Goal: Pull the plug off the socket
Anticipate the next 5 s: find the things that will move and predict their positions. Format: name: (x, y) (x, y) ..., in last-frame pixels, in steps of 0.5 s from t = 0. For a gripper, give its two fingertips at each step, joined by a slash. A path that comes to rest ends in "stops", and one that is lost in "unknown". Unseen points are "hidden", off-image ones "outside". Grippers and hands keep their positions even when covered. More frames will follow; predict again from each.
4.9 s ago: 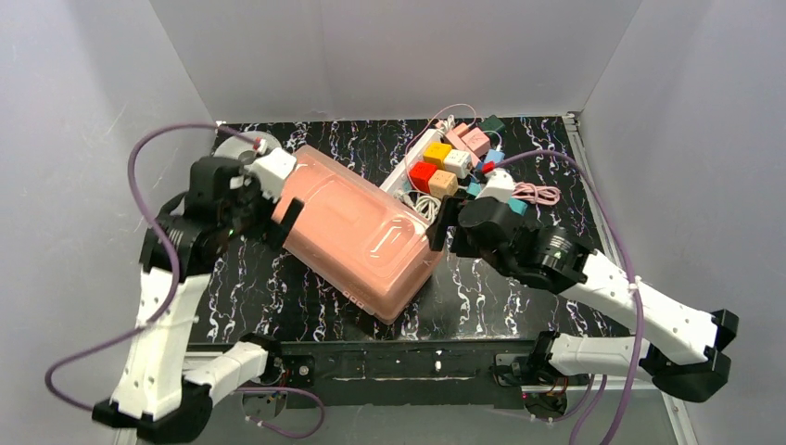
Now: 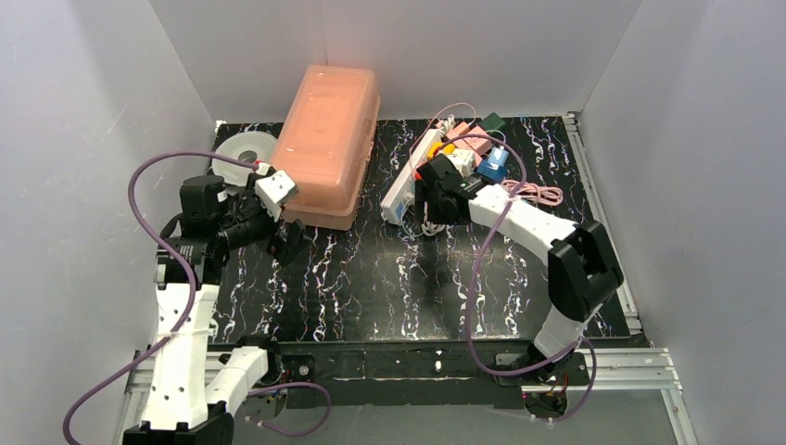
white power strip: (410, 176) (410, 176) (410, 176) (409, 200) (407, 233) stops
red cube plug: (426, 175) (426, 175) (428, 176) (429, 200) (425, 232) stops
tan cube plug: hidden (450, 182) (450, 184) (451, 205) (450, 235) (450, 237) (450, 237) (450, 238) stops
yellow cube plug: (441, 154) (441, 154) (441, 155) (437, 176) (433, 204) (432, 205) stops
white cube plug: (462, 161) (462, 161) (462, 162) (459, 181) (457, 209) (457, 210) (457, 210) (457, 212) (459, 217) stops
coiled white cable: (429, 216) (429, 216) (428, 218) (429, 249) (433, 276) (436, 281) (436, 282) (434, 283) (428, 283) (422, 286) hidden
pink power strip with plugs: (469, 140) (469, 140) (469, 140) (462, 153) (454, 178) (453, 179) (453, 179) (454, 180) stops
dark green cube plug: (491, 124) (491, 124) (491, 124) (483, 131) (473, 152) (473, 154) stops
teal power strip with blue plug: (496, 183) (496, 183) (496, 185) (503, 194) (506, 214) (506, 215) (506, 215) (506, 216) stops
robot's left gripper: (285, 208)/(312, 239) (294, 234)/(318, 263) (295, 241)/(319, 270) (312, 248)/(332, 277) (351, 268)/(370, 295) (368, 264)/(395, 279) (387, 273)/(398, 278) (386, 275)/(394, 277) (381, 270)/(390, 272) stops
robot's right gripper: (422, 220)/(451, 221) (425, 227)/(444, 227) (439, 229)/(439, 229) (436, 265)/(436, 265) (438, 301)/(454, 302) (431, 273)/(462, 273) (437, 266)/(467, 265) (413, 257)/(442, 252) (401, 257)/(427, 251) (399, 280)/(422, 272) (407, 268)/(420, 263)

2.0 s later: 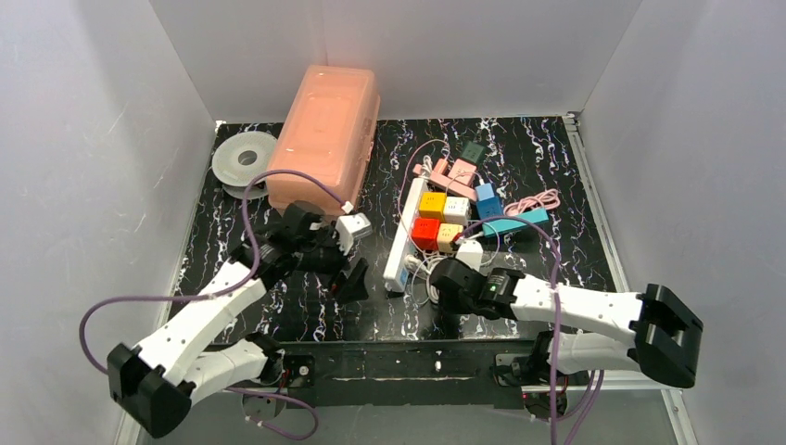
tan cube plug: (450, 237) (450, 237) (450, 237) (450, 238) (450, 240) (449, 242) (448, 243) (451, 245) (460, 249) (458, 254) (439, 252)
yellow cube plug: (432, 205) (432, 205) (432, 205) (433, 206) (434, 208) (435, 210) (434, 210) (439, 212) (451, 216) (452, 219) (439, 218)
white cube plug: (457, 210) (457, 210) (457, 210) (457, 212) (459, 217) (459, 220) (457, 221) (461, 223) (474, 227) (475, 234) (459, 235)
coiled white cable: (434, 278) (436, 281) (436, 282) (434, 283) (428, 283) (421, 286) hidden hidden hidden hidden (437, 297)
pink power strip with plugs: (453, 179) (453, 179) (453, 179) (454, 180) (455, 183) (456, 185) (456, 186) (460, 188) (470, 194) (479, 202) (478, 204)
dark green cube plug: (473, 154) (473, 154) (473, 154) (473, 155) (475, 157) (475, 159) (475, 159) (481, 163) (495, 173) (506, 183) (504, 182)
teal power strip with blue plug: (506, 215) (506, 215) (506, 215) (506, 216) (508, 220) (508, 221) (508, 221) (511, 227) (517, 242) (521, 254) (521, 253)
coiled pink cable: (533, 203) (533, 203) (533, 203) (533, 204) (534, 207) (534, 208) (534, 208) (538, 214) (547, 231) (555, 247) (555, 248)
robot's left gripper: (350, 268)/(368, 296) (367, 264)/(394, 280) (387, 273)/(398, 278) (387, 275)/(394, 277) (381, 271)/(390, 273) (380, 268)/(390, 270) (379, 267)/(389, 268) (382, 263)/(392, 264) (383, 260)/(393, 262) (384, 254)/(393, 258) (365, 246)/(375, 250)
robot's right gripper: (439, 301)/(453, 302) (431, 274)/(462, 274) (437, 266)/(467, 265) (413, 257)/(442, 252) (401, 257)/(427, 251) (399, 280)/(422, 272) (407, 268)/(420, 264) (414, 266)/(417, 266) (418, 269)/(422, 269) (419, 272)/(423, 271) (432, 280)/(436, 279)

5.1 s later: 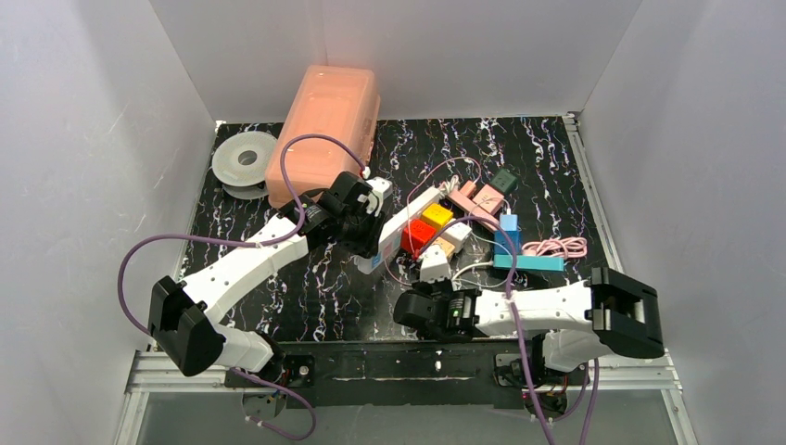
red cube plug: (418, 237) (418, 237) (414, 240) (413, 241) (413, 241) (414, 241) (415, 242) (416, 244) (417, 246) (419, 246) (423, 255)
tan cube plug: (437, 252) (436, 253) (433, 258) (431, 258) (431, 258) (432, 258) (434, 259) (435, 260) (437, 262) (439, 261) (444, 274)
robot's left gripper: (365, 246)/(375, 251) (367, 248)/(377, 253) (364, 246)/(372, 252) (363, 246)/(371, 252) (364, 244)/(372, 251) (365, 243)/(373, 250) (365, 242)/(373, 249) (371, 240)/(389, 254) (384, 240)/(398, 250) (385, 238)/(392, 244) (379, 232)/(386, 240)
robot's right gripper: (430, 287)/(434, 286) (409, 281)/(435, 272) (426, 251)/(451, 243) (415, 240)/(436, 231) (412, 234)/(431, 225) (408, 242)/(428, 232) (402, 245)/(419, 236) (403, 248)/(419, 238) (407, 251)/(423, 240) (409, 249)/(425, 239) (414, 261)/(431, 252)

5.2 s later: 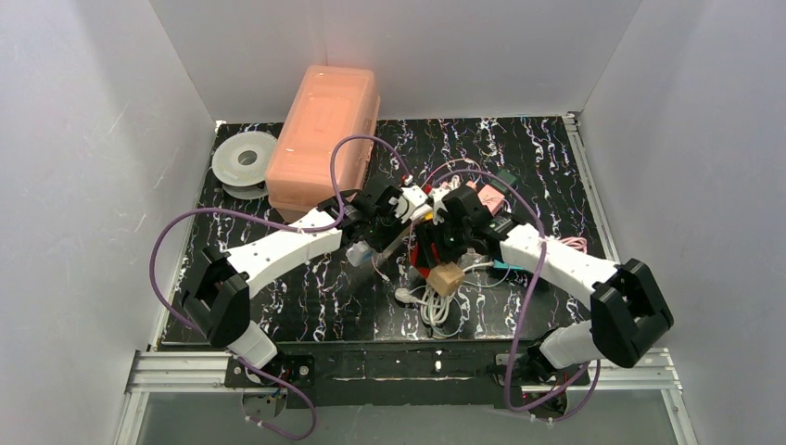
red cube plug: (425, 259) (437, 271) (438, 268) (407, 271) (374, 300) (378, 293) stops
tan cube plug: (446, 279) (459, 293) (460, 291) (431, 292) (397, 318) stops
robot's left gripper: (379, 233)/(386, 241) (378, 239)/(398, 258) (364, 229)/(379, 269) (354, 250)/(361, 296) (334, 247)/(351, 290) (340, 248)/(360, 283) (360, 223)/(382, 247) (379, 238)/(396, 262) (385, 244)/(390, 250) (386, 231)/(392, 237) (387, 226)/(393, 232)
robot's right gripper: (415, 264)/(433, 256) (430, 270)/(448, 260) (428, 279)/(445, 269) (387, 281)/(404, 267) (361, 311)/(378, 294) (370, 306)/(392, 287) (401, 267)/(427, 248) (450, 231)/(477, 224) (438, 236)/(466, 227) (429, 227)/(455, 216) (420, 230)/(443, 219)

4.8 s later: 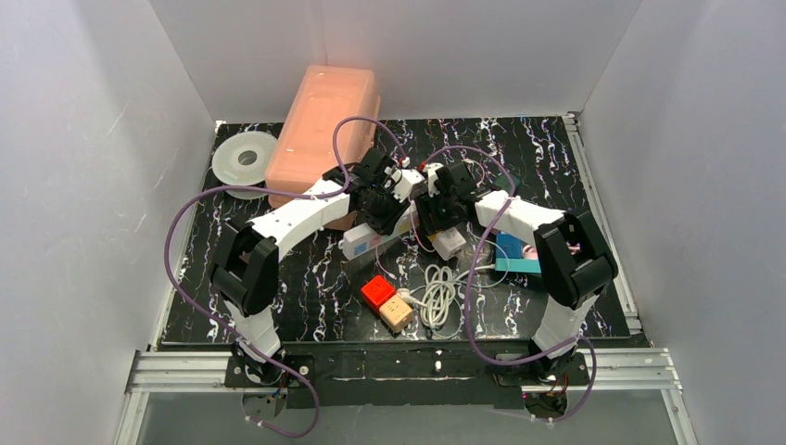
yellow cube plug: (435, 221) (437, 236) (438, 250) (451, 252) (454, 258) (408, 277) (341, 303) (335, 311) (338, 310) (338, 309) (341, 292)
white cube plug: (448, 242) (451, 257) (454, 272) (467, 277) (470, 282) (427, 297) (363, 319) (358, 324) (361, 323) (361, 322) (362, 308)
robot's left gripper: (385, 226)/(392, 232) (388, 224)/(395, 231) (382, 211)/(388, 218) (380, 222)/(389, 231) (372, 222)/(397, 246) (307, 214)/(338, 242) (278, 227)/(313, 255) (284, 226)/(318, 253) (284, 223)/(319, 251) (282, 223)/(318, 250) (269, 204)/(311, 226)
robot's right gripper: (422, 230)/(439, 222) (428, 233)/(447, 224) (424, 260)/(443, 251) (441, 248)/(462, 241) (452, 257)/(474, 250) (362, 303)/(379, 285) (317, 324)/(330, 305) (329, 323)/(342, 303) (324, 321)/(340, 294) (335, 329)/(347, 304) (341, 279)/(358, 262)

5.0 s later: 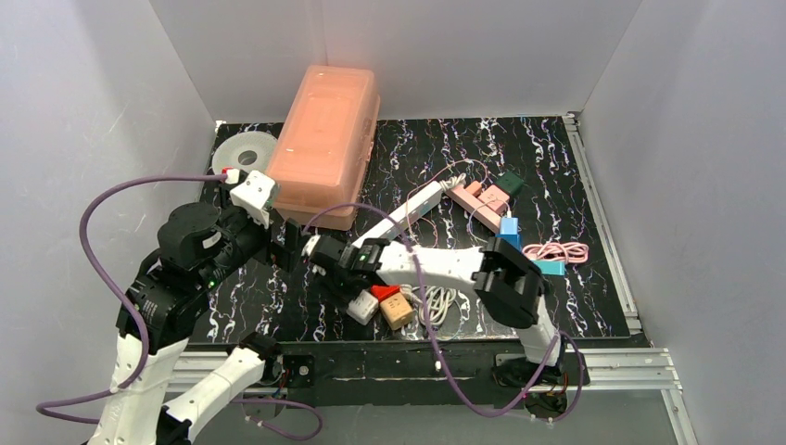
yellow cube plug: (341, 291) (414, 179) (400, 176) (379, 178) (369, 178) (366, 186) (364, 202) (367, 228) stops
white cube plug: (362, 307) (405, 214) (390, 213) (370, 213) (359, 211) (350, 213) (337, 220) (335, 234) stops
robot's left gripper: (270, 208)/(311, 232) (289, 205)/(327, 225) (348, 206)/(370, 221) (356, 210)/(376, 228) (366, 207)/(380, 223) (362, 213)/(376, 233) (347, 210)/(357, 241) (351, 217)/(357, 250) (348, 219)/(353, 248) (344, 217)/(350, 247) (343, 214)/(349, 244)
robot's right gripper: (338, 303)/(352, 284) (395, 184)/(419, 180) (371, 188)/(397, 183) (356, 181)/(383, 176) (345, 185)/(372, 179) (353, 205)/(380, 199) (397, 263)/(419, 244) (374, 247)/(394, 220) (358, 237)/(385, 214) (389, 237)/(414, 218) (362, 244)/(381, 225)

